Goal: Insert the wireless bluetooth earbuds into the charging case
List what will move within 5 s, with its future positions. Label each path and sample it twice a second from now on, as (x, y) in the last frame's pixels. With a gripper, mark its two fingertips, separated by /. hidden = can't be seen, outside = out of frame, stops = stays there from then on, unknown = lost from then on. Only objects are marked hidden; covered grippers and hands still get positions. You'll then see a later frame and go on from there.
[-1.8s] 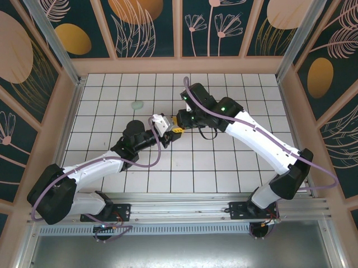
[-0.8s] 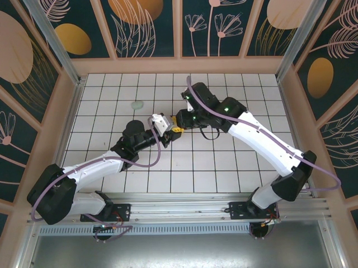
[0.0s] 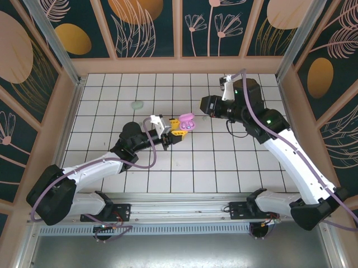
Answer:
pink charging case: (187, 122) (191, 122) (192, 122) (193, 122) (192, 122) (191, 120) (191, 119) (187, 111) (183, 106) (180, 106) (180, 106)
robot's left gripper: (184, 125)/(186, 130) (188, 124)/(189, 130) (189, 123)/(191, 129) (190, 122)/(191, 127) (188, 121)/(190, 126) (187, 119)/(190, 124) (186, 116)/(190, 125) (165, 106)/(180, 120) (144, 111)/(162, 119) (142, 113)/(160, 120) (138, 114)/(157, 120)
robot's right gripper: (201, 103)/(205, 103) (196, 106)/(199, 107) (193, 111)/(195, 112) (193, 114)/(198, 115) (189, 116)/(193, 118) (187, 115)/(190, 118) (187, 114)/(189, 116) (188, 104)/(191, 107) (177, 101)/(180, 103) (176, 103)/(179, 104) (178, 102)/(183, 104)

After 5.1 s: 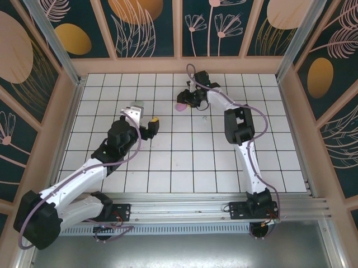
robot's left gripper: (137, 113)/(155, 118) (130, 106)/(151, 110) (132, 85)/(153, 86) (128, 86)/(145, 83) (126, 98)/(139, 93) (129, 97)/(144, 95) (136, 103)/(149, 102) (135, 110)/(146, 110) (136, 110)/(146, 109) (140, 110)/(145, 110) (152, 111)/(157, 111)
robot's right gripper: (178, 102)/(184, 104) (185, 98)/(192, 100) (196, 99)/(203, 101) (204, 110)/(211, 112) (204, 107)/(212, 109) (203, 109)/(210, 111) (201, 113)/(208, 115) (201, 115)/(209, 117) (202, 118)/(210, 120) (202, 118)/(209, 120) (203, 121)/(210, 124)

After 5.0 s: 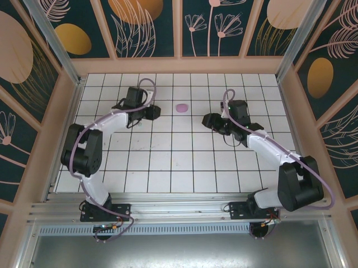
mint green charging case: hidden (174, 117) (181, 118) (182, 118) (185, 116) (186, 110) (184, 107) stops
robot's left gripper: (152, 111)/(158, 112) (172, 118)/(176, 122) (181, 119)/(184, 123) (182, 120)/(185, 124) (177, 111)/(184, 121) (173, 110)/(180, 122) (177, 106)/(182, 116) (180, 104)/(184, 112) (181, 104)/(185, 111) stops
robot's right gripper: (203, 121)/(210, 124) (196, 124)/(201, 127) (186, 121)/(192, 124) (180, 119)/(184, 121) (182, 117)/(184, 118) (187, 104)/(188, 107) (183, 103)/(183, 106) stops

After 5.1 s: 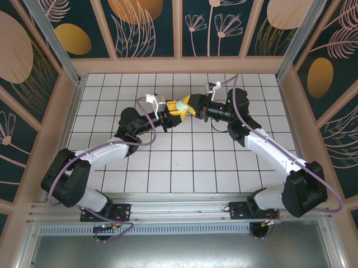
mint green charging case: (183, 106) (183, 106) (183, 109) (185, 115) (186, 116) (186, 116) (185, 116) (186, 119) (186, 122) (186, 121) (184, 119)
robot's left gripper: (183, 105)/(186, 111) (183, 106)/(185, 111) (182, 110)/(184, 116) (184, 117)/(185, 123) (184, 116)/(186, 122) (184, 117)/(185, 122) (184, 117)/(185, 122) (184, 119)/(185, 125) (185, 123)/(185, 129) (184, 122)/(185, 128) (183, 121)/(184, 126)
robot's right gripper: (183, 101)/(183, 104) (183, 102)/(185, 108) (195, 103)/(200, 103) (193, 121)/(200, 112) (189, 126)/(195, 116) (189, 122)/(196, 113) (188, 120)/(196, 111) (187, 120)/(194, 111) (189, 130)/(193, 120) (189, 128)/(191, 123) (186, 126)/(190, 120)

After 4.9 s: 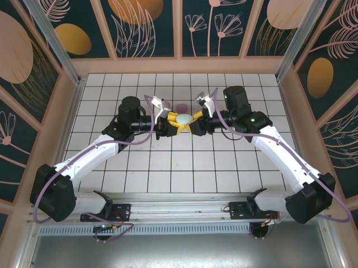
robot's right gripper: (186, 126)/(190, 120) (186, 125)/(190, 120) (188, 115)/(193, 109) (189, 115)/(195, 108) (191, 112)/(198, 106) (208, 99)/(217, 100) (210, 113)/(215, 115) (203, 114)/(209, 114) (201, 117)/(206, 117) (202, 119)/(206, 119) (200, 121)/(203, 121)

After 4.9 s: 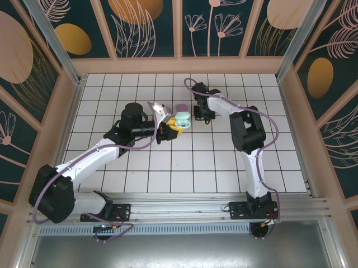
robot's right gripper: (201, 119)/(204, 119) (200, 135)/(203, 134) (201, 135)/(206, 134) (200, 136)/(204, 135) (201, 137)/(205, 136) (201, 138)/(205, 137) (202, 137)/(205, 137) (203, 130)/(205, 130) (204, 118)/(206, 118) (201, 119)/(203, 119) (196, 123)/(198, 122)

